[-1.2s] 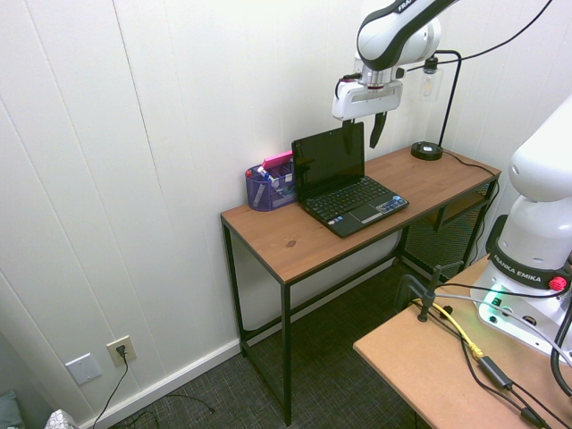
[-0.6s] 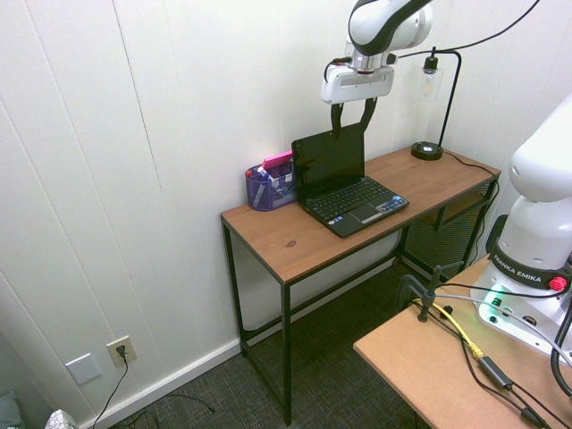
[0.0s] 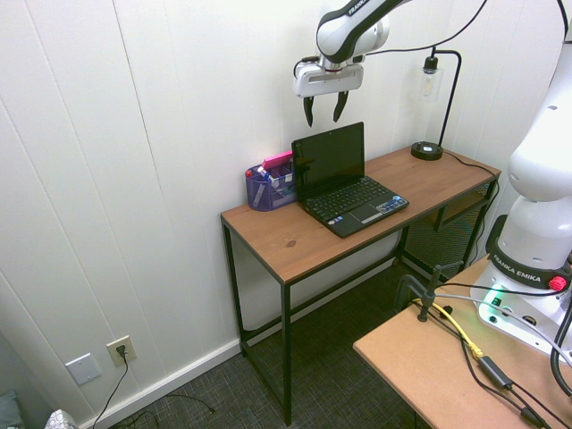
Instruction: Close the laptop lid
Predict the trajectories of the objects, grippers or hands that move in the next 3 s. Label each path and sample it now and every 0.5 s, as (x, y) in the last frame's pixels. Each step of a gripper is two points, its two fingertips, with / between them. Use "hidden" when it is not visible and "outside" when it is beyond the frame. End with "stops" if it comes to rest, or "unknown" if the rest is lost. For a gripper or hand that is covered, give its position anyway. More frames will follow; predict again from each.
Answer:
black laptop: (343, 182) (343, 182) (343, 182) (343, 182) (344, 183) (348, 187) (353, 194)
robot gripper: (310, 126)/(335, 122) (305, 136)/(329, 131) (310, 138)/(327, 135) (314, 138)/(323, 136) (322, 141)/(325, 140) (336, 148)/(338, 148) (350, 163)/(352, 162)

